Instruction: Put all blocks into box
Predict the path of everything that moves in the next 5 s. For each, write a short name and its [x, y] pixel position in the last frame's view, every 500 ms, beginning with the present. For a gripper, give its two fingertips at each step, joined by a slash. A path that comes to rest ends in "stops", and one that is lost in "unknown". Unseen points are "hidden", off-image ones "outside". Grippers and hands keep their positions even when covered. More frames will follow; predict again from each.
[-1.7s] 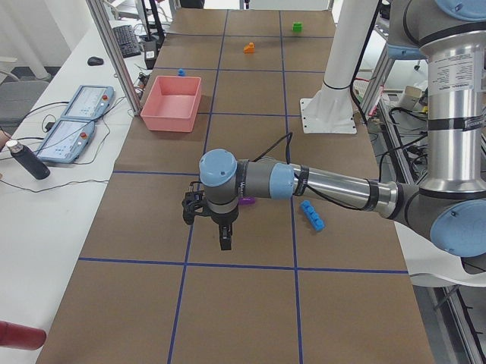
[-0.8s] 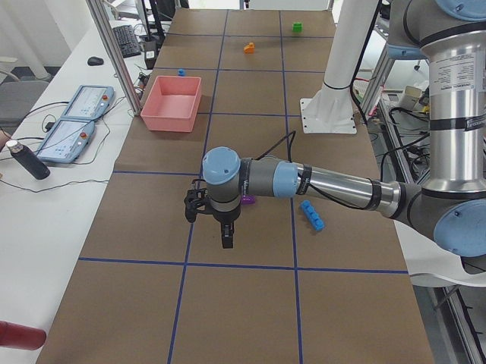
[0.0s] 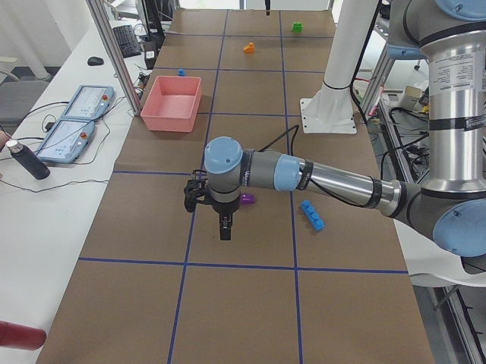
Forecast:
green block: [297, 27] [297, 27] [297, 27] [297, 27] [297, 27] [297, 27] [294, 27] [288, 27] [281, 27] [253, 32] [224, 37]
robot's left gripper: [226, 237]/[228, 211] [226, 236]/[227, 210] [225, 234]/[227, 208] [225, 232]/[227, 206] [225, 231]/[227, 205] [224, 230]/[227, 204] [224, 229]/[227, 203] [224, 228]/[227, 202] [225, 215]/[228, 190] [231, 196]/[241, 176] [260, 202]/[274, 187]
robot's right gripper: [270, 15]/[269, 9] [283, 22]/[282, 15] [289, 25]/[288, 18] [294, 26]/[292, 21] [296, 27]/[294, 22] [298, 27]/[297, 23] [299, 28]/[298, 24] [298, 28]/[297, 26] [284, 28]/[284, 26] [251, 25]/[252, 24] [221, 27]/[222, 25]

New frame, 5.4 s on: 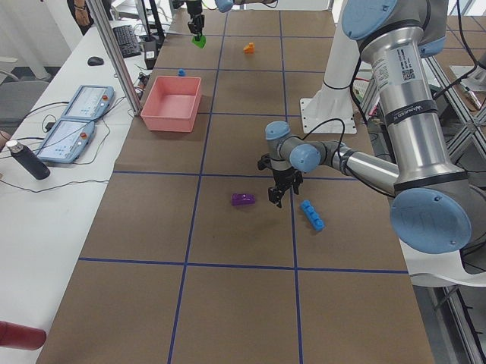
green block: [199, 42] [193, 65] [188, 88] [186, 100] stops
long blue block: [312, 215] [312, 215] [312, 215] [312, 215] [312, 215] [312, 215] [309, 203] [295, 188] [259, 163] [226, 130] [197, 95]
robot's left gripper: [279, 207]/[295, 195] [292, 209]/[309, 198] [301, 211]/[318, 201] [300, 216]/[317, 206] [299, 219]/[316, 209] [304, 220]/[318, 213] [308, 215]/[314, 211] [294, 190]/[300, 186] [258, 170]/[263, 165] [226, 136]/[229, 131] [196, 94]/[197, 89]
robot's right gripper: [200, 41]/[203, 38] [183, 68]/[187, 66] [181, 79]/[186, 77] [177, 74]/[188, 69] [178, 62]/[189, 58] [181, 56]/[191, 53] [182, 56]/[192, 53] [189, 47]/[199, 44] [212, 41]/[219, 37] [238, 42]/[242, 36] [250, 50]/[251, 43]

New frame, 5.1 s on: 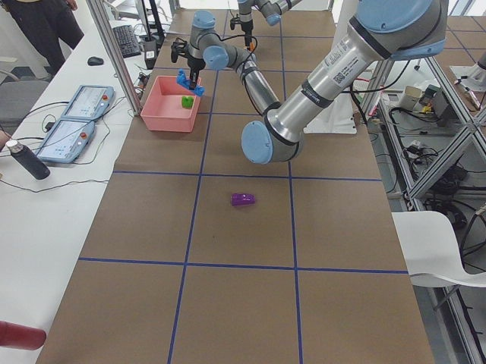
long blue block: [190, 85] [182, 80] [176, 94] [171, 110] [170, 113] stops
orange block: [249, 48] [249, 48] [249, 47] [248, 47] [222, 44] [207, 61] [195, 81] [187, 94] stops
purple block: [243, 199] [243, 199] [243, 199] [243, 199] [243, 199] [243, 199] [243, 199] [243, 199] [243, 199] [241, 193] [237, 183]
robot's left gripper: [192, 90]/[193, 85] [184, 84]/[184, 79] [166, 85]/[167, 80] [165, 90]/[166, 82] [170, 94]/[173, 81] [178, 130]/[184, 116] [199, 177]/[203, 160] [222, 201]/[221, 183] [234, 205]/[232, 188] [243, 205]/[242, 189] [245, 202]/[244, 195]
robot's right gripper: [251, 50]/[252, 43] [251, 52]/[252, 44] [252, 52]/[252, 48] [252, 51]/[252, 48] [227, 48]/[228, 46] [194, 60]/[196, 58] [185, 80]/[187, 77] [184, 84]/[189, 77] [174, 67]/[181, 61] [177, 58]/[183, 52] [182, 61]/[188, 54]

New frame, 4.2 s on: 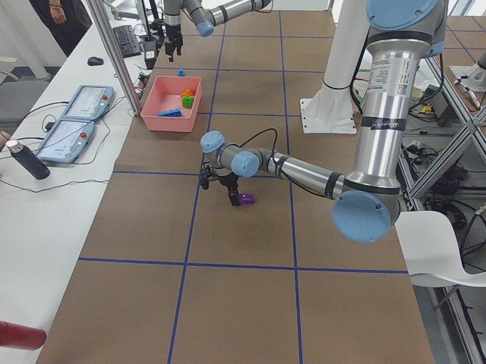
purple block: [243, 199] [239, 190] [236, 180] [232, 170] [220, 146] [207, 121] [200, 107] hidden hidden hidden hidden
small blue block: [181, 74] [181, 74] [181, 74] [181, 74] hidden hidden hidden hidden hidden [180, 93] [170, 99]
robot's left gripper: [238, 205]/[236, 188] [244, 205]/[243, 191] [244, 200]/[244, 194] [235, 175]/[235, 169] [222, 144]/[222, 138] [211, 120]/[210, 115] [196, 104]/[195, 100] [178, 102]/[178, 97] [171, 102]/[171, 95] [171, 91]/[171, 77] [178, 106]/[178, 90]
robot's right gripper: [174, 62]/[181, 56] [178, 58]/[185, 51] [183, 63]/[189, 55] [185, 69]/[191, 61] [185, 73]/[190, 65] [182, 78]/[187, 70] [183, 78]/[186, 74] [173, 69]/[174, 66] [164, 61]/[166, 59] [174, 78]/[177, 76] [182, 87]/[189, 82]

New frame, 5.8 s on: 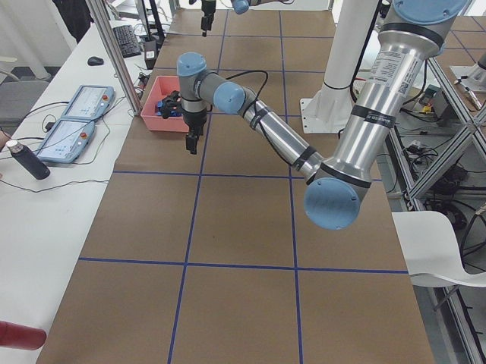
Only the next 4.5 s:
robot's left gripper: [194, 155]/[200, 138] [201, 194]/[209, 173] [204, 234]/[209, 209] [203, 249]/[209, 223] [197, 249]/[204, 224] [206, 251]/[211, 225] [208, 250]/[213, 224] stops
robot's right gripper: [207, 35]/[211, 29] [228, 9]/[229, 2] [242, 5]/outside [247, 3]/outside [250, 4]/outside [250, 5]/outside [249, 5]/outside stops

